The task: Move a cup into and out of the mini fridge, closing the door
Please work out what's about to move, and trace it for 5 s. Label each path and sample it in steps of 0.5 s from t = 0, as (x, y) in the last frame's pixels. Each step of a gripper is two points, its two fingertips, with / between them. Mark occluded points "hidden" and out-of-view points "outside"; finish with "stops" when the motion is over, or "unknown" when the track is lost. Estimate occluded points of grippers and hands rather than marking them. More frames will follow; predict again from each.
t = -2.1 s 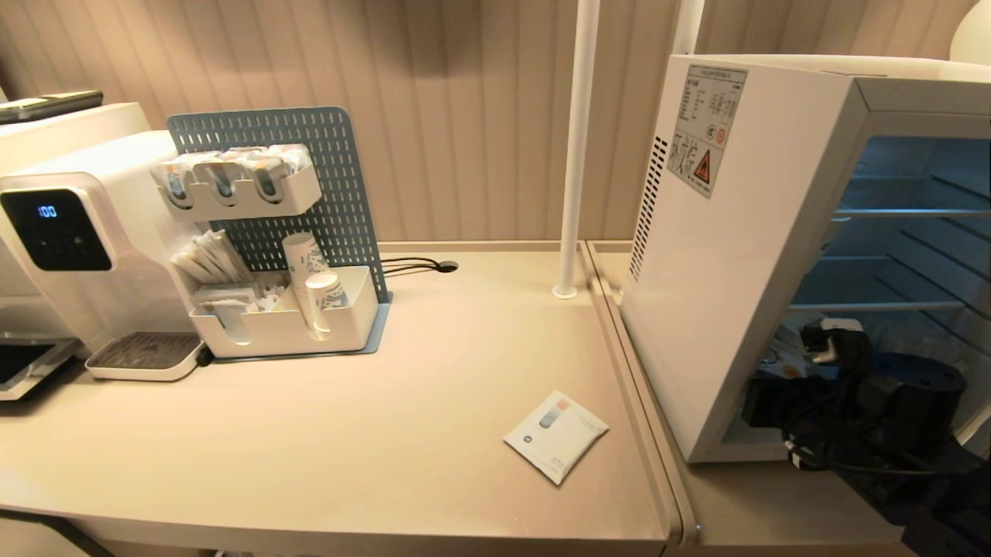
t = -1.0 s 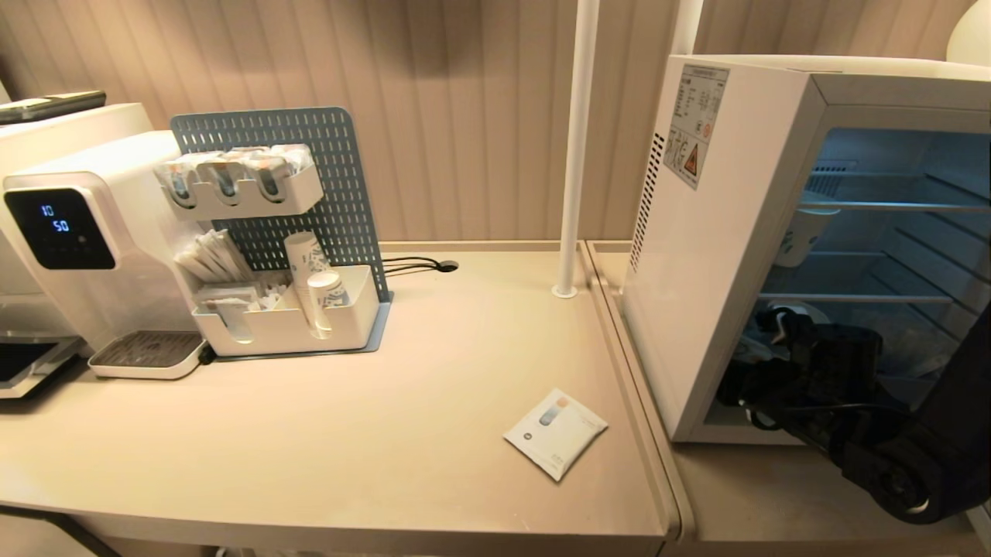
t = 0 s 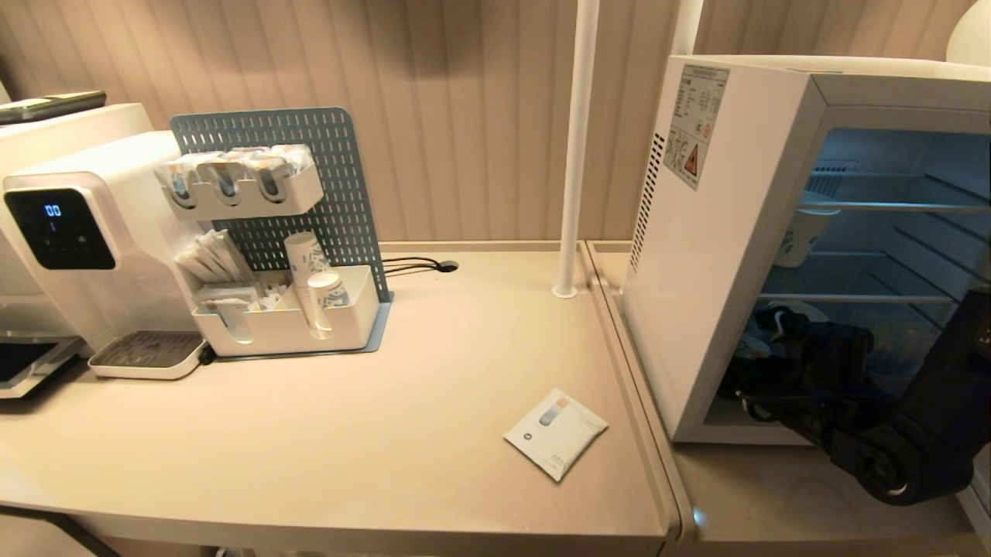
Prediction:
mini fridge door with glass window: (979, 487) (979, 487) (979, 487) hidden hidden (969, 464) stops
robot's right gripper: (722, 371)/(747, 373) (711, 376)/(754, 378) (707, 382)/(767, 384) (734, 391)/(803, 393) (836, 397)/(838, 397) outside outside outside outside outside outside

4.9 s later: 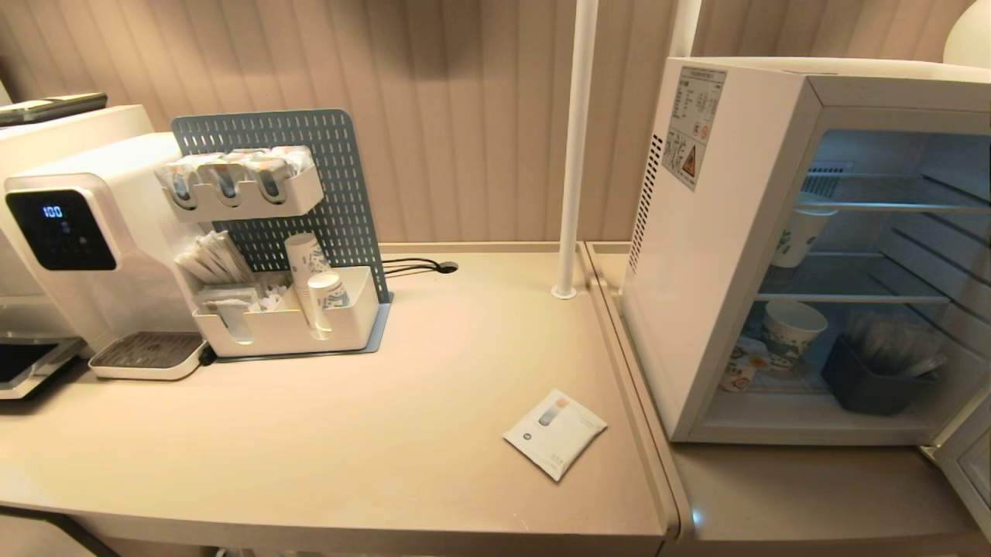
small yogurt cup with printed lid: (745, 365) (745, 365) (745, 365) (715, 332) (684, 298) (677, 286) stops
mini fridge door with glass window: (969, 464) (969, 464) (969, 464) (959, 411) (941, 353) (932, 332) stops

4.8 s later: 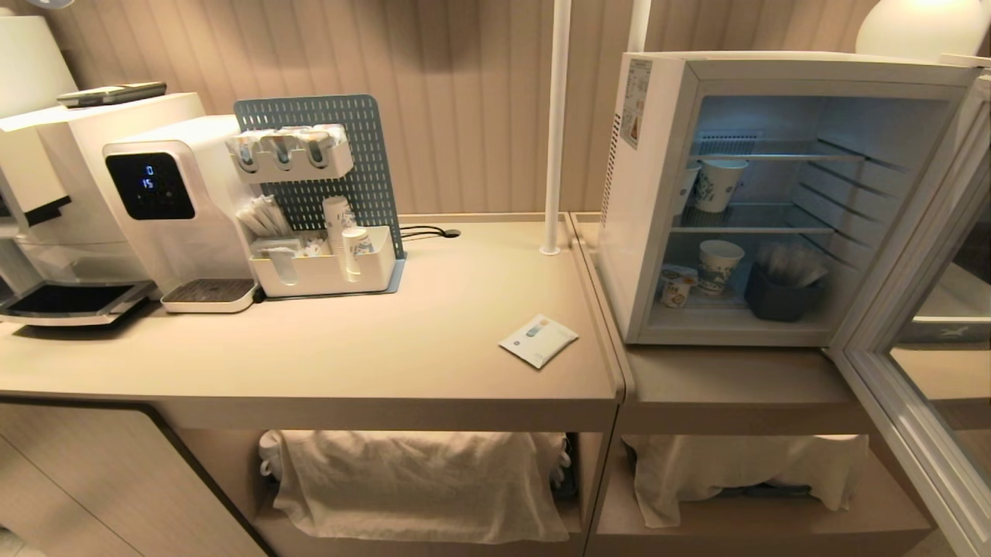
small yogurt cup with printed lid: (677, 286) (665, 286) (653, 286) (608, 286) (556, 287) (523, 288) stops
mini fridge door with glass window: (932, 331) (927, 325) (922, 318) (896, 311) (862, 309) (837, 309) (820, 310) (801, 312) (717, 301) (619, 242) (596, 218)
robot's right gripper: outside outside outside outside outside outside outside (900, 374)/(900, 375) (752, 301)/(752, 302) (640, 211)/(641, 212) (630, 262)/(631, 263)

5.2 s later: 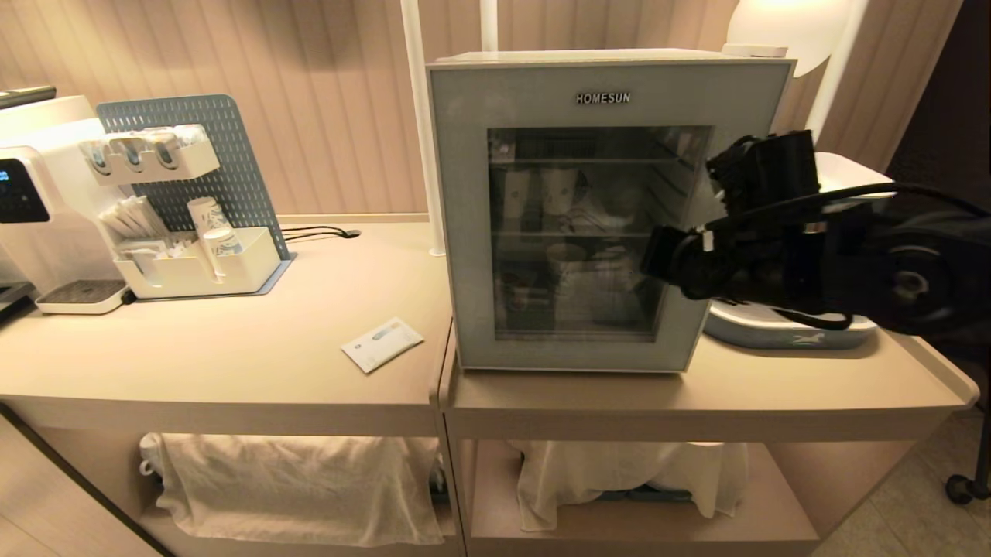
small yogurt cup with printed lid: (516, 289) (516, 289) (516, 289) (516, 289) (516, 289) (516, 289) (516, 289) (505, 302) (494, 314) stops
mini fridge door with glass window: (596, 218) (596, 218) (596, 218) (596, 218) (596, 218) (596, 218) (596, 218) (585, 228) (573, 239) stops
robot's right gripper: (658, 265)/(660, 265) outside outside outside outside stops

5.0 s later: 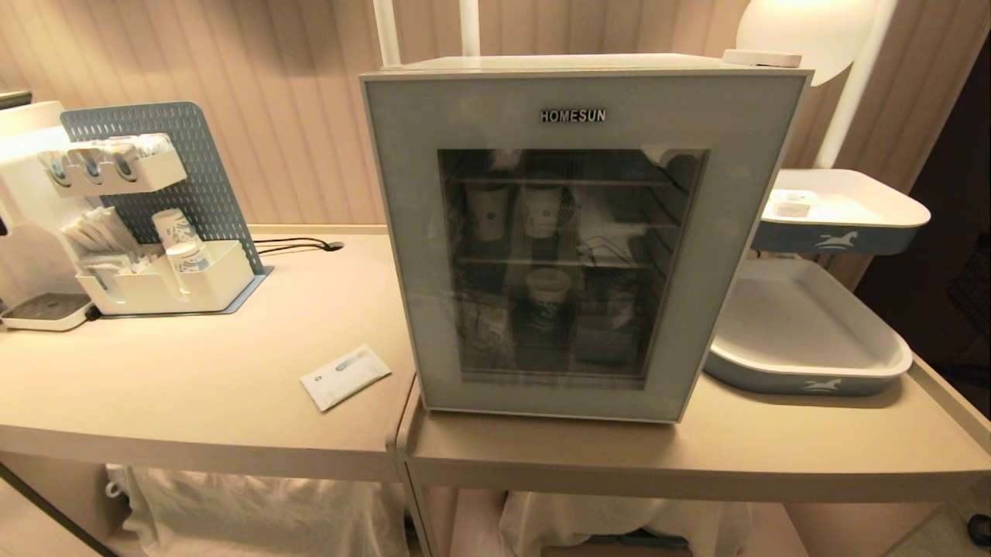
mini fridge door with glass window: (573, 244) (573, 244) (573, 244) (573, 244) (571, 246) (566, 255) (564, 266) (564, 268) (564, 268) (583, 297) (813, 340)
robot's left gripper: outside (246, 220)/(262, 208) (338, 244)/(333, 248) (412, 271)/(412, 297) (414, 288)/(414, 313) (393, 306)/(385, 343) (365, 339)/(359, 364) (360, 334)/(360, 334) (430, 337)/(430, 338) (487, 374)/(487, 376) (669, 490)/(671, 494)

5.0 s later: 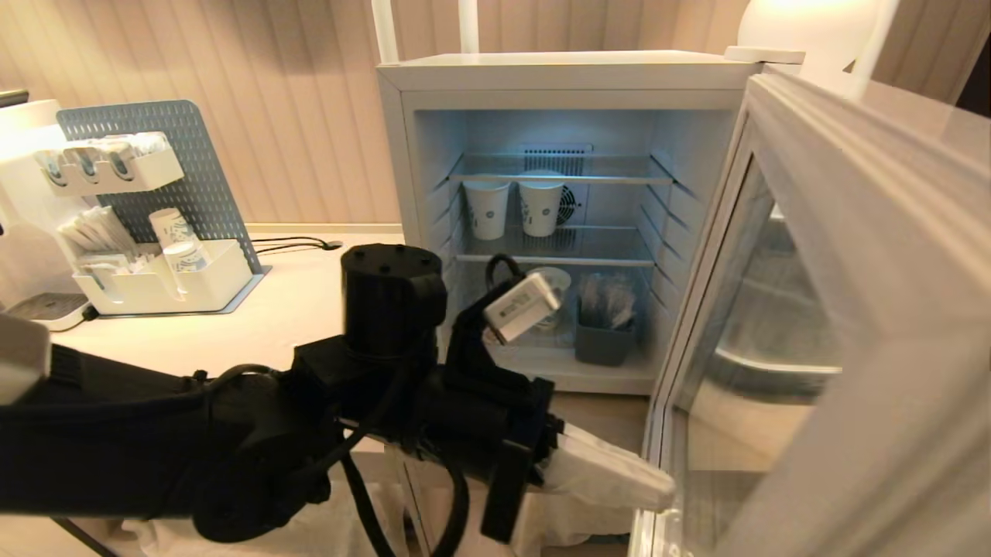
small yogurt cup with printed lid: hidden hidden (492, 320) (492, 320) (492, 320) (492, 320) (492, 320) (492, 312) (491, 296) (491, 279) (492, 266)
mini fridge door with glass window: (813, 340) (836, 337) (859, 333) (859, 333) (859, 333) (859, 333) (859, 333) (852, 325) (836, 309) (818, 292) (790, 278)
robot's left gripper: (669, 490)/(671, 494) (579, 422)/(580, 425) (465, 356)/(465, 358) (188, 173)/(189, 172) outside outside outside outside stops

